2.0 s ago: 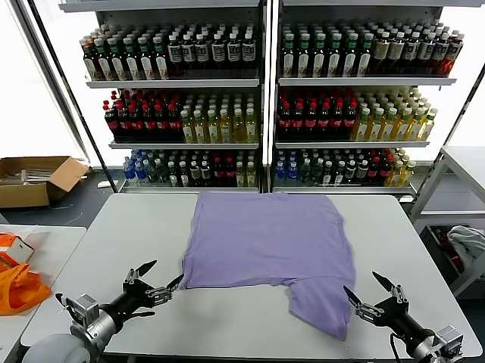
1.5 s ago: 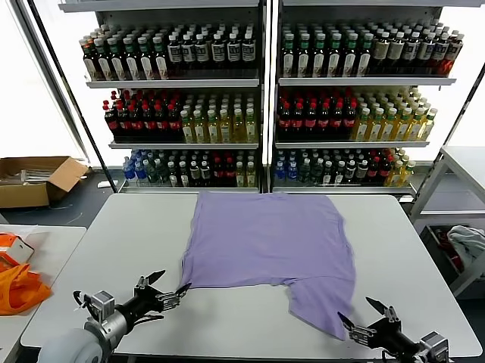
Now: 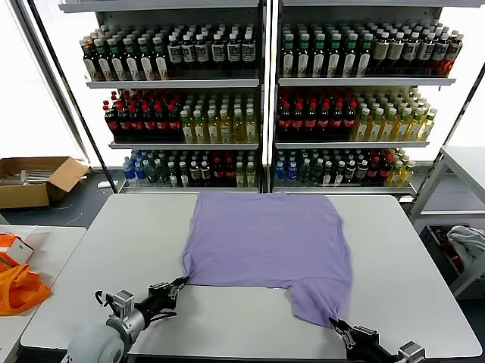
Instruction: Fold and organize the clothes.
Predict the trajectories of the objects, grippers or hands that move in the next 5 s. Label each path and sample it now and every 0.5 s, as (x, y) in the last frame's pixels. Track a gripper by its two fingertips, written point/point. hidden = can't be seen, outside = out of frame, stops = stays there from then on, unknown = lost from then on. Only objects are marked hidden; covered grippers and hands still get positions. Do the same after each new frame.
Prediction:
purple T-shirt: (272, 249) (270, 257) (269, 260) (267, 255) (268, 244) (268, 239) (268, 239) (267, 239) (267, 239) (266, 246) (264, 262)
robot's left gripper: (185, 279)/(187, 280) (182, 284)/(183, 284) (180, 293)/(182, 294) (185, 282)/(186, 283) (191, 253)/(192, 253) (185, 234)/(190, 236) (171, 238)/(189, 244) (177, 252)/(196, 258) (187, 259)/(193, 260) (182, 264)/(184, 265) (179, 286)/(180, 286)
robot's right gripper: (331, 318)/(330, 319) (327, 332)/(325, 333) (327, 316)/(325, 317) (335, 268)/(333, 268) (331, 234)/(330, 234) (327, 226)/(319, 227) (354, 239)/(330, 245) (349, 264)/(330, 267) (337, 271)/(335, 271) (338, 277)/(336, 277) (344, 298)/(341, 299)

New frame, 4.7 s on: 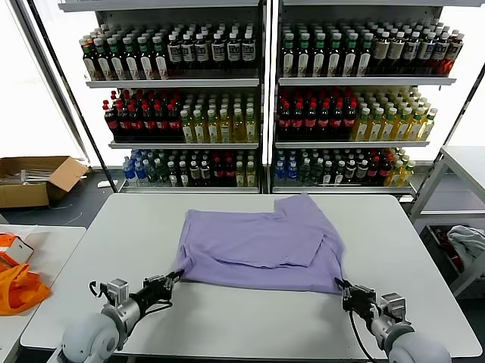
purple T-shirt: (265, 249) (263, 270) (262, 274) (261, 275) (261, 275) (261, 275) (261, 275) (261, 274) (261, 273) (261, 276) (260, 282)
robot's left gripper: (181, 271)/(183, 272) (175, 297)/(177, 298) (152, 288)/(165, 293) (147, 252)/(171, 261) (169, 231)/(189, 237) (172, 228)/(192, 233) (179, 236)/(193, 239) (186, 240)/(188, 240) (187, 229)/(188, 229) (183, 234)/(185, 234) (173, 255)/(174, 256)
robot's right gripper: (340, 284)/(338, 285) (345, 304)/(342, 304) (359, 272)/(340, 278) (344, 222)/(320, 231) (324, 203)/(303, 211) (314, 209)/(293, 216) (306, 215)/(291, 219) (298, 216)/(296, 216) (301, 211)/(299, 211) (317, 221)/(316, 222) (329, 250)/(328, 251)

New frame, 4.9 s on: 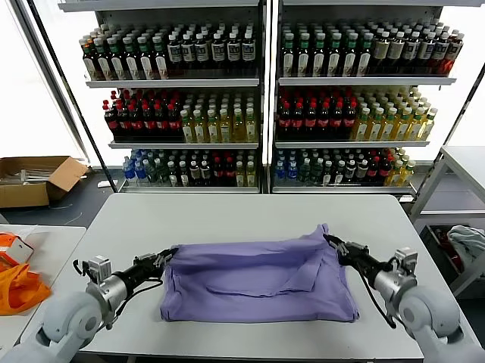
purple T-shirt: (261, 281) (260, 289) (259, 293) (259, 293) (259, 293) (256, 293) (246, 293) (179, 288) (159, 282) (168, 284) (181, 287)
robot's left gripper: (175, 250)/(176, 250) (171, 273)/(173, 274) (153, 267)/(166, 271) (147, 276)/(176, 280) (155, 292)/(177, 292) (167, 299)/(176, 299) (163, 296)/(164, 296) (98, 271)/(100, 271) (79, 238)/(81, 238) (145, 246)/(146, 247) (192, 269)/(194, 269)
robot's right gripper: (328, 243)/(326, 243) (335, 271)/(333, 272) (367, 248)/(349, 251) (400, 238)/(370, 242) (406, 235)/(375, 239) (408, 232)/(377, 235) (404, 228)/(374, 231) (408, 227)/(377, 231) (408, 229)/(378, 233) (401, 231)/(371, 235) (395, 232)/(365, 237)

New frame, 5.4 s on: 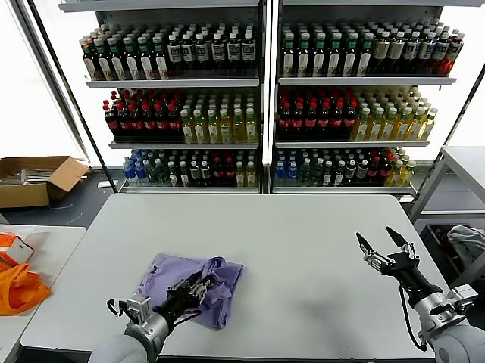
purple T-shirt: (191, 290) (191, 290) (191, 290) (191, 290) (191, 290) (174, 287) (99, 277) (84, 269) (140, 270) (167, 277) (183, 281)
robot's left gripper: (202, 273)/(211, 275) (170, 253)/(196, 253) (142, 254)/(170, 252) (135, 273)/(162, 270) (148, 276)/(163, 274) (143, 274)/(145, 273) (59, 258)/(61, 258) (53, 237)/(55, 236) (175, 255)/(177, 254) (220, 259)/(226, 256) (196, 247)/(214, 239)
robot's right gripper: (385, 230)/(356, 235) (372, 230)/(343, 236) (370, 234)/(341, 240) (370, 238)/(341, 244) (370, 237)/(341, 244) (372, 238)/(343, 243) (371, 241)/(343, 246) (371, 243)/(343, 248) (372, 248)/(343, 253) (355, 254)/(327, 261) (293, 267)/(267, 274)

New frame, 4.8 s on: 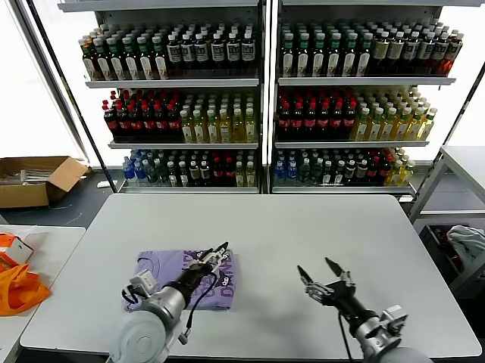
purple T-shirt: (183, 281) (183, 281) (183, 281) (197, 282) (250, 287) (267, 289) (274, 290) (277, 291) (268, 287) (262, 285) (262, 285)
robot's left gripper: (214, 252)/(227, 246) (184, 245)/(205, 236) (177, 244)/(199, 235) (170, 242)/(192, 234) (169, 245)/(192, 236) (171, 245)/(194, 237) (171, 241)/(195, 234) (170, 244)/(194, 237) (172, 244)/(196, 237) (164, 242)/(189, 235) (148, 233)/(174, 229)
robot's right gripper: (323, 261)/(296, 268) (255, 283)/(229, 290) (228, 292)/(214, 297) (235, 289)/(233, 290) (299, 291)/(297, 292) (334, 293)/(327, 296) (342, 261)/(318, 271) (297, 275)/(271, 289) (282, 278)/(256, 291) (278, 258)/(251, 271) (342, 226)/(312, 235)

